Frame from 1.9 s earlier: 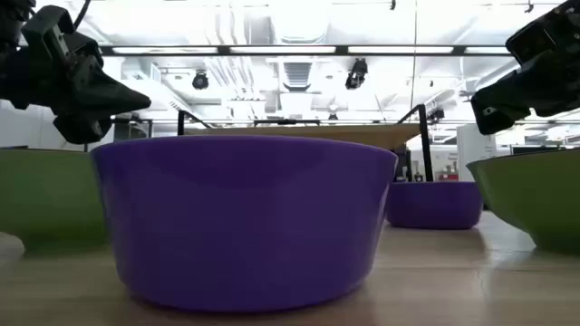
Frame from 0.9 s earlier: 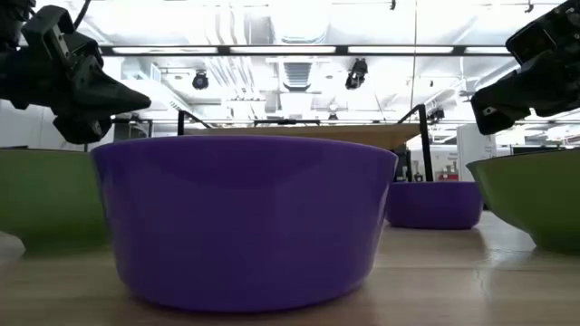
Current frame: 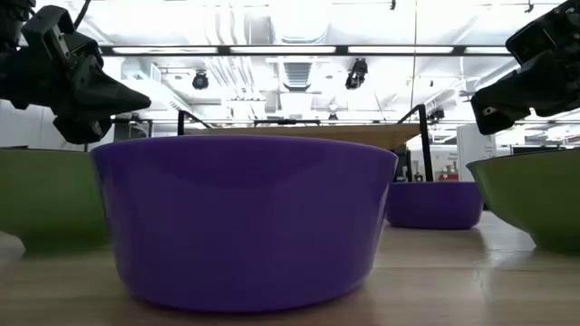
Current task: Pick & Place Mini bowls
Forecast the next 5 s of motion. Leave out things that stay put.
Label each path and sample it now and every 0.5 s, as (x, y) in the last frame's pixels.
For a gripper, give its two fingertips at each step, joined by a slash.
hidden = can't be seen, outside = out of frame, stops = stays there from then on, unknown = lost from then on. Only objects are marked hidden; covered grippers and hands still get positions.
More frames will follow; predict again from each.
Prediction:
robot's left gripper: (147, 114)/(147, 113) (148, 112)/(148, 111) (155, 95)/(155, 94) (149, 93)/(149, 92) (142, 77)/(141, 76) (141, 82)/(140, 81) (131, 78)/(124, 66) stops
robot's right gripper: (478, 96)/(478, 96) (480, 89)/(480, 89) (532, 80)/(532, 80) (493, 82)/(493, 82) (432, 46)/(432, 46) (415, 64)/(415, 64) (413, 111)/(408, 110) (413, 157)/(411, 152) (416, 179)/(414, 175) (416, 190)/(414, 186) (422, 203)/(421, 201)

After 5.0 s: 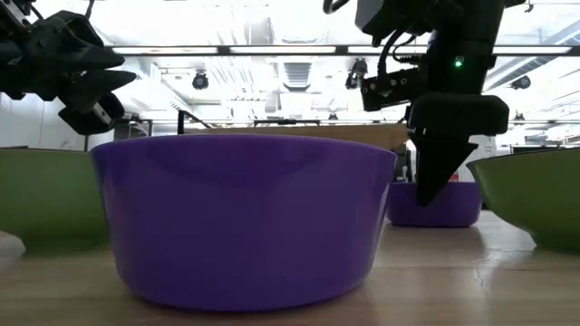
purple mini bowl: (432, 204) (412, 187) (390, 150) (383, 113) (377, 87) (365, 89) (367, 102) (367, 113) (364, 115) stops
robot's right gripper: (422, 203)/(421, 201) (398, 178)/(398, 178) (383, 137)/(383, 137) (375, 91)/(375, 91) (372, 71)/(372, 71) (350, 77)/(350, 77) (343, 90)/(343, 90) (353, 113)/(353, 113) (349, 114)/(349, 114) stops

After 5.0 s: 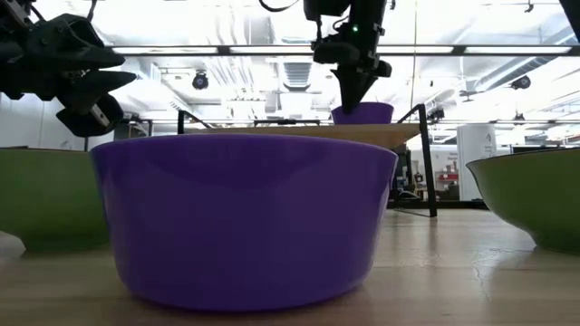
robot's right gripper: (345, 114)/(347, 114) (342, 109)/(346, 109) (327, 81)/(331, 83) (308, 27)/(311, 32) outside outside outside (135, 25)/(152, 50) (169, 98)/(182, 110) (207, 174)/(214, 174) (221, 191)/(221, 191)

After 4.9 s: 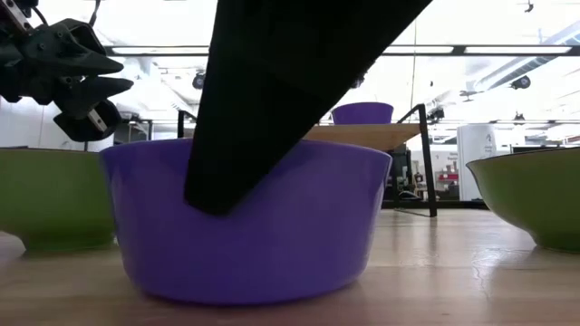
purple mini bowl: (246, 218) (245, 197) (281, 98) (312, 24) (333, 5) (337, 24) (340, 47) (350, 63) (358, 81) (361, 96) (357, 101)
robot's right gripper: (220, 192)/(222, 191) (238, 152)/(238, 152) (292, 40)/(292, 40) outside outside (322, 7)/(322, 7) (324, 37)/(324, 37) (330, 55)/(330, 55) (342, 82)/(342, 82) (341, 94)/(341, 94) (341, 101)/(341, 101)

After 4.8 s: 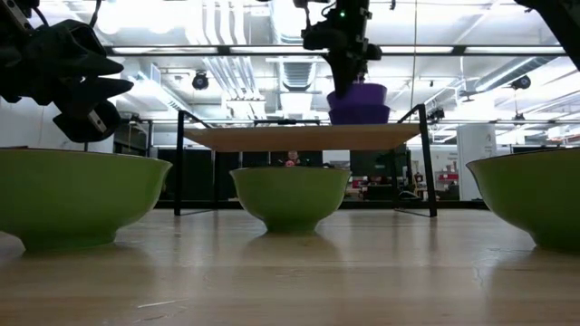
robot's left gripper: (128, 84)/(121, 70) (128, 84)/(121, 70) (128, 84)/(121, 70) (128, 84)/(121, 71) (128, 84)/(121, 70) (128, 84)/(121, 71) (129, 84)/(121, 71) (119, 80)/(110, 66) (51, 44)/(36, 22) outside outside
robot's right gripper: (340, 98)/(340, 98) (337, 98)/(337, 98) (334, 97)/(338, 97) (338, 100)/(340, 100) (344, 107)/(344, 107) (342, 105)/(343, 105) (341, 100)/(345, 100) (337, 81)/(340, 81) (332, 67)/(335, 68) (331, 61)/(334, 63) (330, 60)/(333, 62)

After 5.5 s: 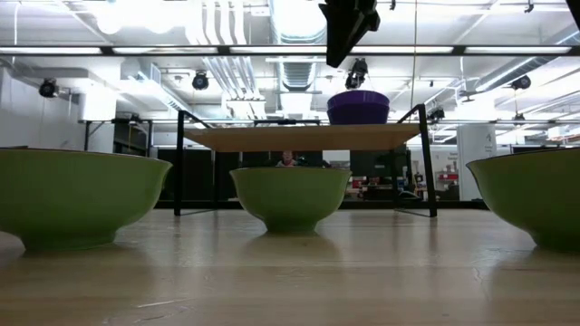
robot's right gripper: (330, 65)/(333, 67) (330, 65)/(333, 67) (330, 55)/(333, 58) outside outside outside outside outside outside outside outside

